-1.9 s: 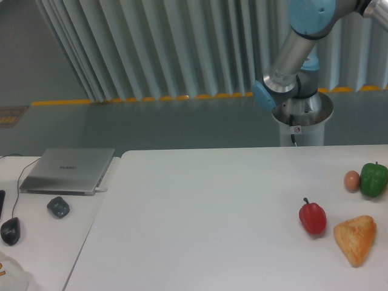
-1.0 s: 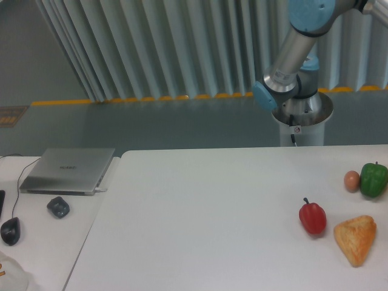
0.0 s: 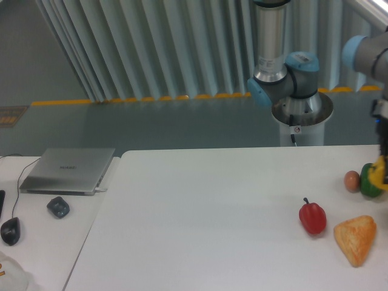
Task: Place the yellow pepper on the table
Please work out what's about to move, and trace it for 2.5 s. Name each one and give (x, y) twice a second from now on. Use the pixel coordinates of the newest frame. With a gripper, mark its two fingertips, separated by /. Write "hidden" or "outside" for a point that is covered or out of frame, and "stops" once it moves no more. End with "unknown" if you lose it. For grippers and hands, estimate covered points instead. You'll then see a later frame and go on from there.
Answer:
yellow bell pepper: (384, 173) (337, 181) (339, 190) (342, 201) stops
gripper: outside (331, 186)/(328, 177) (338, 195)/(334, 184) (354, 205)/(345, 181) (368, 201)/(357, 176) (373, 197)/(361, 171)

